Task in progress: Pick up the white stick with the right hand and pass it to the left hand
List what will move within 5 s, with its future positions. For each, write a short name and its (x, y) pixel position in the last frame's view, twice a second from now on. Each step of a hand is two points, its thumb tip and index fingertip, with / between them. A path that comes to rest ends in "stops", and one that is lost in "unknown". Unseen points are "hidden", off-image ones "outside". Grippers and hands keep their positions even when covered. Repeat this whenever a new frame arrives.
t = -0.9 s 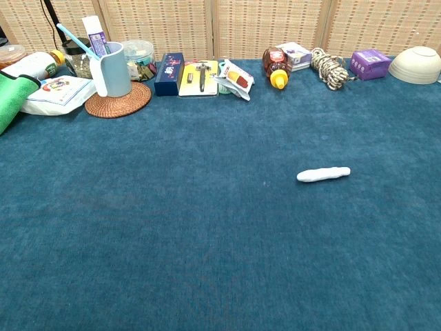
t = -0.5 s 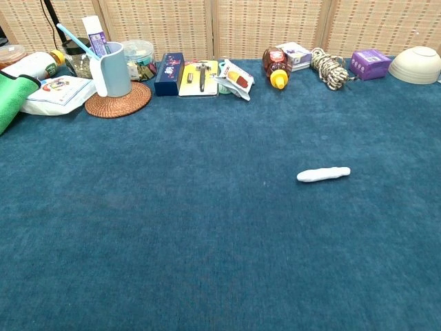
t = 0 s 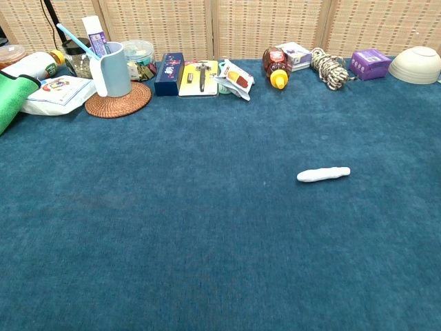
white clay stick: (323, 174) (323, 174) (323, 174) (323, 174) (323, 174) (323, 174) (322, 175) (321, 167) (310, 146) (294, 133) (278, 127)
left robot hand: outside outside outside outside outside outside outside outside (37, 95)/(65, 66) (114, 112)/(140, 84) (177, 134)/(203, 108)
right robot hand: outside (440, 105)/(428, 92) (356, 134)/(340, 121) (349, 156)/(335, 144) (343, 172)/(331, 161) (342, 176)/(334, 168) (340, 177)/(335, 168) (339, 170)/(334, 161) (329, 152)/(325, 142) (313, 140)/(309, 130) (298, 136)/(294, 126)

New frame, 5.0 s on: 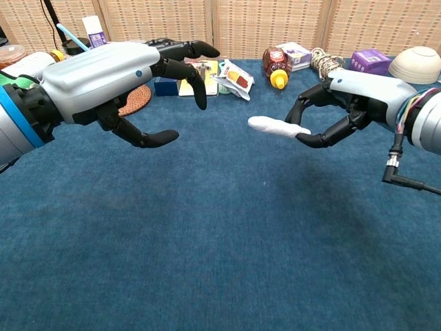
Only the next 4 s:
white clay stick: (278, 127) (270, 131) (265, 133) (263, 134) (264, 136) (266, 137) (265, 136) (264, 131) (258, 119)
left robot hand: (177, 134)/(203, 108) (207, 134)/(231, 109) (226, 139)/(248, 116) (238, 139)/(255, 122) (246, 141)/(256, 127) (251, 141)/(258, 128) (250, 140)/(256, 127) (244, 133)/(250, 122) (228, 118)/(233, 106)
right robot hand: (298, 136)/(294, 126) (290, 141)/(287, 131) (285, 144)/(282, 133) (283, 145)/(281, 134) (284, 146)/(280, 136) (284, 146)/(282, 135) (284, 147)/(282, 136) (288, 143)/(287, 133) (302, 134)/(300, 126)

